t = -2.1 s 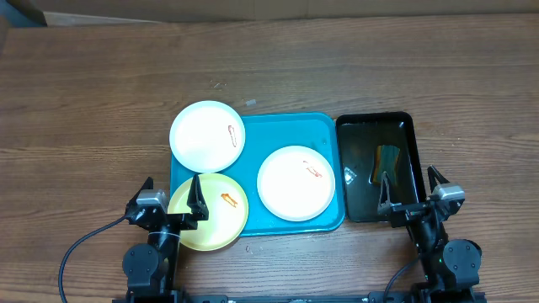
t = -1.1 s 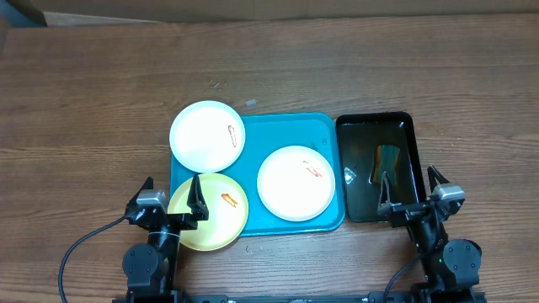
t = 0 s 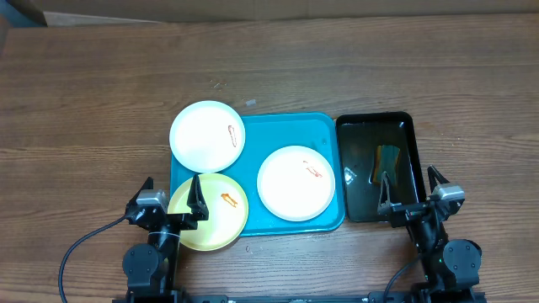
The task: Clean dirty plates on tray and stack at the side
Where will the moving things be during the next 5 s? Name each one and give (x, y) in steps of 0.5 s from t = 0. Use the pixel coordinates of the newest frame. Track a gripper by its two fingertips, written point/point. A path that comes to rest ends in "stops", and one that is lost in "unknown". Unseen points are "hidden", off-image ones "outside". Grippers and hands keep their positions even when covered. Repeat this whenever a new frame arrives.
pale pink plate: (296, 183) (296, 183) (296, 183) (296, 183) (296, 183) (296, 183) (295, 183) (296, 178) (298, 167) (299, 157) (300, 155)
robot's left gripper: (152, 179)/(194, 176) (152, 179)/(194, 176) (152, 181)/(198, 183) (155, 137)/(201, 129) (214, 126)/(216, 125) (256, 155)/(275, 156) (257, 163)/(269, 164) (265, 156)/(267, 156) (261, 133)/(273, 137) (250, 145)/(288, 146) (264, 179)/(300, 169)

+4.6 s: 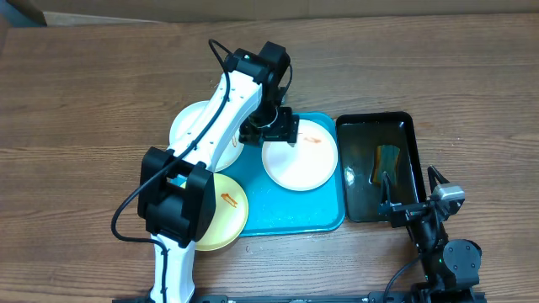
pale pink plate: (300, 155) (300, 155) (300, 155) (301, 159) (302, 165) (296, 165) (290, 164) stops
robot's left gripper: (261, 145)/(294, 144) (271, 185)/(305, 174) (278, 194)/(294, 184) (277, 189)/(287, 185) (266, 179)/(266, 179) (259, 170)/(259, 170) (249, 167)/(255, 167) (249, 153)/(258, 153) (238, 148)/(261, 147) (238, 161)/(263, 160) (238, 159)/(266, 157)
robot's right gripper: (384, 175)/(427, 168) (384, 175)/(427, 168) (384, 175)/(427, 168) (384, 175)/(427, 168) (384, 175)/(427, 168) (384, 175)/(427, 168) (384, 174)/(428, 167) (409, 152)/(461, 152) (376, 146)/(408, 149) (383, 158)/(412, 165) (380, 178)/(402, 185)

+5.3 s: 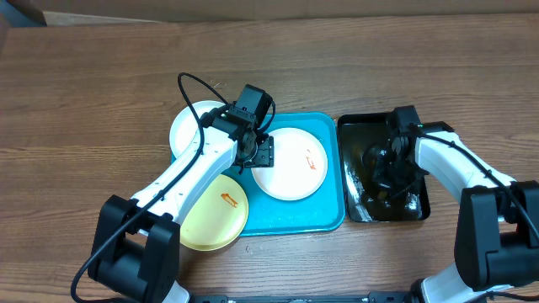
robot's left gripper: (238, 159)/(266, 157) (237, 159)/(267, 157) (237, 159)/(266, 157) (237, 159)/(267, 157) (239, 159)/(268, 158) (241, 163)/(266, 162) (247, 169)/(261, 168) (248, 168)/(258, 167) stops
robot's right gripper: (382, 192)/(388, 194) (370, 177)/(395, 183) (382, 181)/(387, 182) (370, 168)/(394, 173) (376, 163)/(386, 165) (373, 169)/(395, 174) (374, 170)/(396, 175) (374, 173)/(396, 177) (374, 175)/(397, 179) (378, 185)/(396, 189) (375, 177)/(396, 181)

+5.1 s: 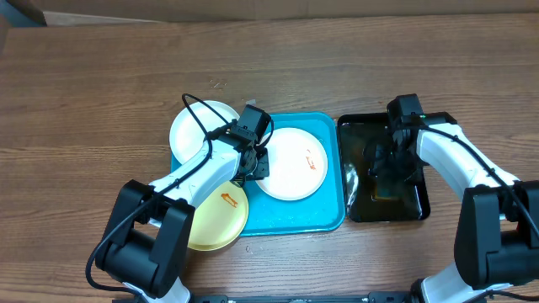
green and yellow sponge: (386, 181) (386, 181) (386, 181) (385, 182) (387, 166) (387, 165) (384, 165) (384, 165) (386, 164) (361, 158) (309, 157)
robot's right gripper: (374, 176)/(397, 180) (365, 170)/(403, 178) (375, 175)/(394, 179) (385, 183)/(386, 183) (387, 162)/(387, 162) (387, 161)/(387, 161) (386, 161)/(386, 161) (388, 166)/(388, 166) (388, 156)/(388, 156) (360, 144)/(360, 144) (310, 150)/(310, 150)

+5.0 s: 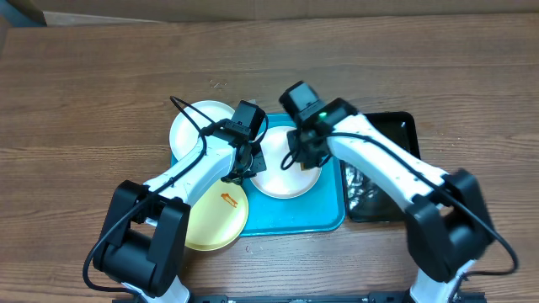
pale pink plate: (286, 162) (286, 162) (286, 162) (286, 162) (286, 162) (286, 162) (286, 162) (286, 162) (286, 163) (288, 165) (289, 148)
green and yellow sponge: (309, 157) (311, 162) (279, 165) (335, 146) (388, 162) (387, 172) stops
robot's left gripper: (247, 170)/(248, 170) (247, 170)/(248, 170) (247, 171)/(247, 171) (247, 171)/(247, 171) (247, 170)/(248, 169) (246, 170)/(249, 169) (245, 171)/(250, 169) (243, 171)/(252, 168) (244, 171)/(252, 169) (251, 170)/(251, 170) (251, 145)/(251, 145)
robot's right gripper: (310, 150)/(310, 150) (310, 161)/(310, 161) (279, 165)/(279, 165) (355, 134)/(355, 134) (388, 163)/(388, 163) (376, 166)/(401, 169) (373, 165)/(405, 170) (380, 163)/(406, 168) (409, 124)/(449, 139) (417, 112)/(455, 129) (418, 106)/(455, 123)

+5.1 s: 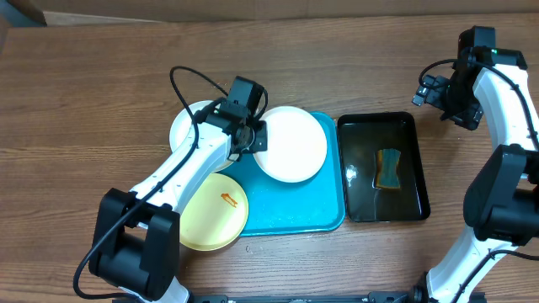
pale pink plate: (290, 144) (323, 138) (356, 132) (384, 126) (384, 121) (365, 145) (286, 150) (194, 149) (121, 149) stops
robot's left gripper: (252, 140)/(252, 140) (262, 112)/(263, 112) (314, 113)/(314, 113) (356, 117)/(356, 117) (367, 114)/(367, 115) (334, 130)/(335, 130) (236, 103)/(236, 103) (91, 139)/(91, 139) (91, 180)/(103, 157) (138, 142)/(152, 129) (169, 147)/(182, 140)

